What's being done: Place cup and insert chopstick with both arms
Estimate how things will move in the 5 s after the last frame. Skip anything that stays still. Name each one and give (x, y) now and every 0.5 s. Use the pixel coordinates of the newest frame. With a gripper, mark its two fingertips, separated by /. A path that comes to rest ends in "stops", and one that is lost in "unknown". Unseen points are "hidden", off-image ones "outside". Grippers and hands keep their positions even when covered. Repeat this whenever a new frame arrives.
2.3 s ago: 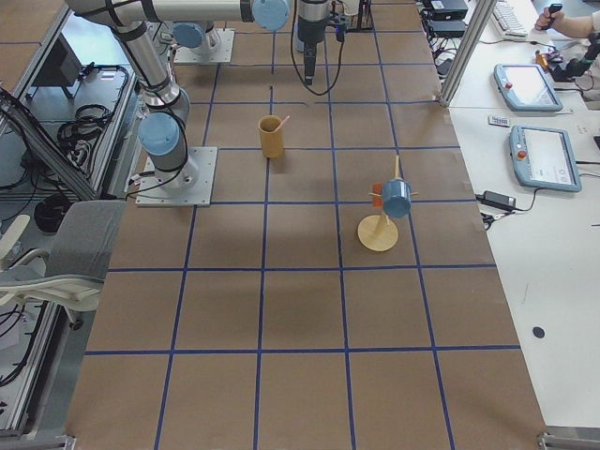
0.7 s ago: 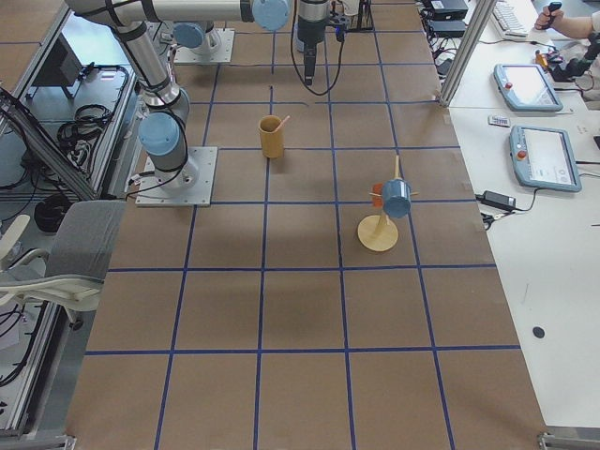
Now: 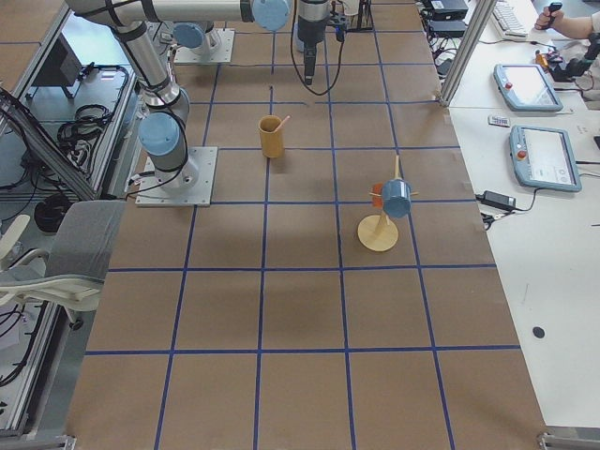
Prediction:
right gripper (near arm): (308, 84)/(308, 80) (308, 84)/(308, 80) (308, 84)/(308, 80) (309, 84)/(309, 80) (309, 84)/(309, 79) (309, 84)/(309, 79) (308, 86)/(308, 81) (306, 90)/(306, 85) (301, 96)/(301, 91) (288, 113)/(288, 107) (285, 118)/(285, 113)
left gripper (far arm): outside outside outside outside outside (303, 34)/(303, 28) (303, 35)/(303, 30) (303, 37)/(303, 33) (304, 43)/(304, 39) (303, 59)/(303, 56) (303, 67)/(303, 63)

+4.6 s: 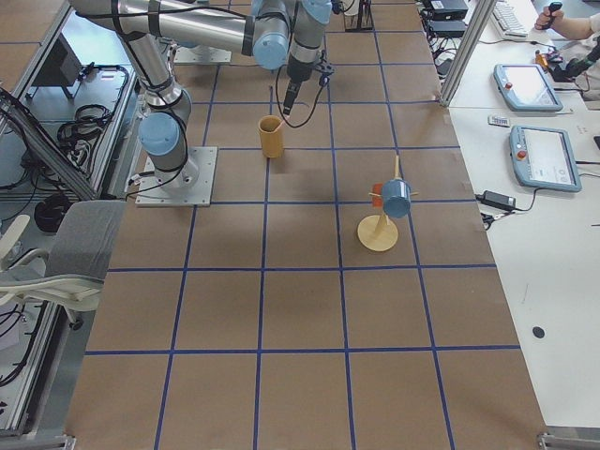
pink chopstick: (277, 130) (276, 132) (275, 133) (275, 134) (278, 128) (288, 107) (297, 85) (307, 64) (310, 58) (312, 54) (312, 60)
right gripper (near arm): (286, 115)/(286, 110) (285, 118)/(285, 113) (284, 121)/(284, 117) (283, 123)/(283, 121) (288, 117)/(288, 114) (296, 96)/(296, 93) (305, 74)/(305, 71) (313, 53)/(313, 50) (315, 46)/(315, 43) stops
left gripper (far arm): (303, 62)/(303, 58) (303, 68)/(303, 64) (303, 75)/(303, 70) (303, 80)/(303, 74) (306, 55)/(306, 50) outside outside outside outside outside outside

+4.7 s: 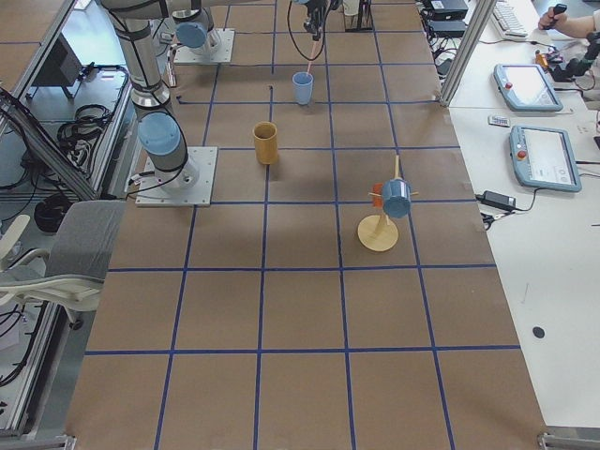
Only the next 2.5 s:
pink chopstick: (312, 54) (311, 64) (311, 73) (310, 80) stops
right gripper (near arm): (316, 40)/(316, 37) (316, 42)/(315, 39) (316, 45)/(314, 40) (317, 49)/(314, 45) (320, 61)/(318, 55) (322, 70)/(322, 65)

